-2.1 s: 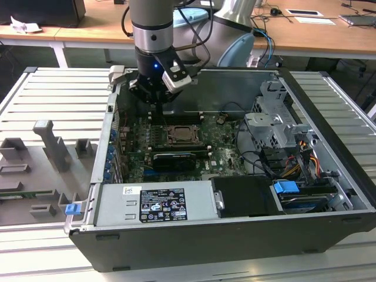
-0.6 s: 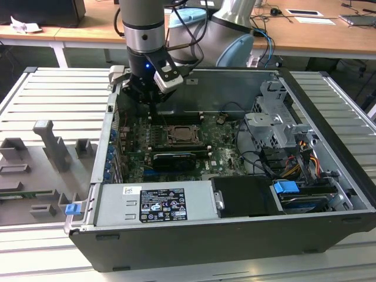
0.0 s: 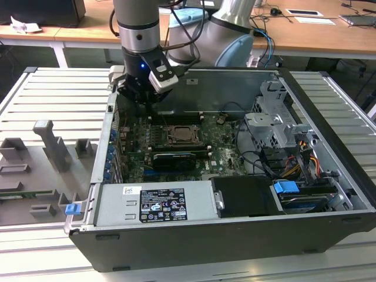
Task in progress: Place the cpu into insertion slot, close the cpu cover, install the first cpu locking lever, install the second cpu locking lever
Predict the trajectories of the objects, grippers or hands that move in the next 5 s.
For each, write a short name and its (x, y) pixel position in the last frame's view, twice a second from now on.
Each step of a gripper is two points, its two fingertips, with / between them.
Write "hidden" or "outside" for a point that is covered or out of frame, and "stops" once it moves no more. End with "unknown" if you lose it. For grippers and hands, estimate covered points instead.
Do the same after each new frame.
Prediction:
metal cpu locking lever: (164, 120) (164, 120) (164, 120) (164, 120) (166, 119) (168, 119) (173, 119) (180, 120) stops
gripper: (149, 117)/(148, 117) (150, 116)/(149, 116) (152, 116)/(151, 116) (155, 116)/(155, 116) (159, 116)/(159, 116) (164, 116)/(163, 116) (168, 116)/(168, 116) (180, 116)/(180, 116) stops

